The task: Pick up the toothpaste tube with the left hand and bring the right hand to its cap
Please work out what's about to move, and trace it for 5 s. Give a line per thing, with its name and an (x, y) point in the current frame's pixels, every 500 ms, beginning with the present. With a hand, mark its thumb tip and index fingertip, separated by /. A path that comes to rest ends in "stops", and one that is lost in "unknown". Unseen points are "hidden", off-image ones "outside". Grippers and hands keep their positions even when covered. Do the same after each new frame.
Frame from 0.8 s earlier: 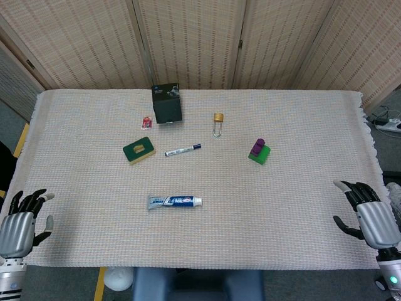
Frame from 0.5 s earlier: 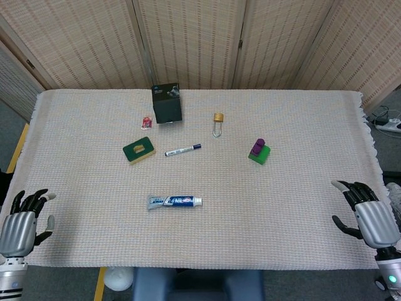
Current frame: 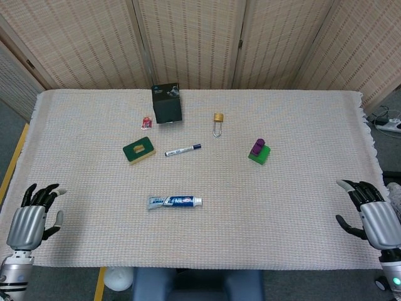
blue and white toothpaste tube: (175, 202) (175, 202) (175, 202) (174, 202) (174, 202) (174, 203) (176, 202) (175, 198) (186, 203) (190, 202) (193, 201)
left robot hand: (61, 211)/(66, 191) (112, 210)/(120, 185) (148, 211)/(159, 187) (157, 208)/(167, 185) (162, 209)/(173, 186) (168, 209)/(176, 192) (172, 207)/(176, 195) (168, 204)/(173, 192) (181, 208)/(185, 196) (185, 208)/(189, 195) (188, 208)/(193, 194)
right robot hand: (337, 216)/(337, 181) (336, 217)/(335, 182) (336, 218)/(335, 182) (337, 218)/(336, 183) (337, 217)/(337, 183) (337, 217)/(337, 183) (338, 218)/(337, 184) (330, 218)/(328, 184) (279, 212)/(267, 181) (252, 209)/(236, 180) (228, 207)/(210, 179)

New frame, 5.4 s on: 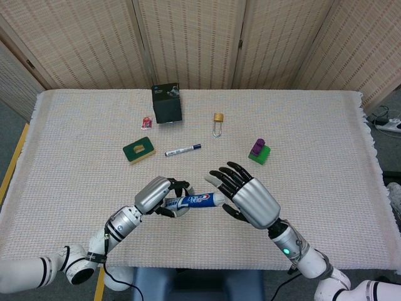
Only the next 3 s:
blue and white toothpaste tube: (194, 201) (191, 202) (191, 205) (189, 207) (181, 202) (166, 200) (163, 203)
left robot hand: (189, 208)/(194, 194) (188, 209)/(193, 195) (188, 211)/(194, 198) (188, 212)/(193, 200) (176, 208)/(182, 196) (155, 203)/(164, 189) (149, 200)/(165, 174)
right robot hand: (223, 205)/(205, 177) (223, 203)/(205, 175) (222, 201)/(203, 172) (222, 199)/(203, 170) (233, 198)/(216, 169) (263, 195)/(250, 163) (276, 194)/(265, 162)

